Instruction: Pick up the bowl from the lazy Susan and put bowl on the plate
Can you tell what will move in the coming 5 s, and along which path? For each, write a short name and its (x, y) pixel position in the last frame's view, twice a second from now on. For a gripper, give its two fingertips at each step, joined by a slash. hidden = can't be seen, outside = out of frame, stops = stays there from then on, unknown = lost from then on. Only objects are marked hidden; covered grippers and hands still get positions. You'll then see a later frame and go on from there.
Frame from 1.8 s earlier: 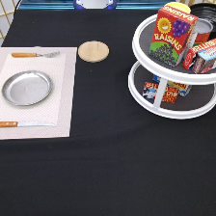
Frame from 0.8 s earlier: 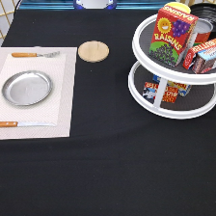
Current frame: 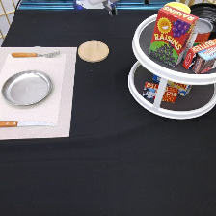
black bowl: (207, 19) (207, 19) (207, 19) (207, 19) (203, 18) (194, 16) (185, 16) stops
red raisins box: (173, 36) (173, 36) (173, 36) (173, 36) (177, 38) (189, 42) (202, 43) stops
green canister with yellow lid: (173, 25) (173, 25) (173, 25) (173, 25) (173, 27) (176, 31) (182, 35) stops
gripper: (117, 15)/(143, 5) (122, 22)/(147, 10) (125, 31)/(149, 18) (127, 41)/(148, 30) (127, 47)/(149, 37) (127, 56)/(149, 45) (130, 63)/(153, 52) (130, 53)/(153, 41) (131, 45)/(154, 33) (128, 43)/(150, 31) (127, 45)/(149, 34)

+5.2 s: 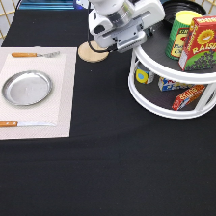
black bowl: (182, 16) (174, 17) (165, 20) (163, 22) stops
red raisins box: (206, 43) (212, 43) (214, 49) (214, 52) stops
green canister with yellow lid: (183, 36) (190, 37) (197, 38) (200, 37) stops
gripper: (127, 47)/(149, 36) (127, 54)/(150, 43) (130, 62)/(154, 51) (131, 65)/(155, 53) (123, 55)/(150, 38) (117, 32)/(145, 14) (115, 18)/outside (115, 17)/(140, 0) (125, 20)/(149, 5) (127, 22)/(151, 8) (126, 24)/(150, 13)

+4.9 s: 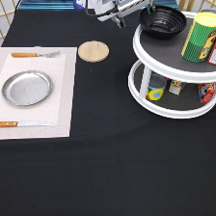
black bowl: (163, 22) (163, 22) (163, 20) (158, 14) (146, 3) (120, 12) (95, 23) (70, 33) (53, 46) (37, 57) (26, 64)
gripper: (125, 25)/(149, 14) (133, 20)/(153, 13) (139, 19)/(143, 17) (133, 14)/(133, 14) outside (96, 6)/(96, 6) (73, 17)/(73, 17) (53, 27)/(53, 27) (44, 36)/(44, 36) (40, 45)/(40, 45) (33, 53)/(33, 53)

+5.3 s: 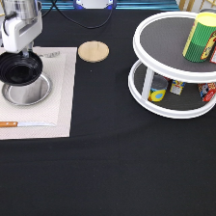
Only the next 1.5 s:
black bowl: (19, 68) (22, 86) stops
gripper: (28, 57)/(28, 57) (30, 72)/(30, 72) (31, 74)/(31, 75) (33, 74)/(33, 74)

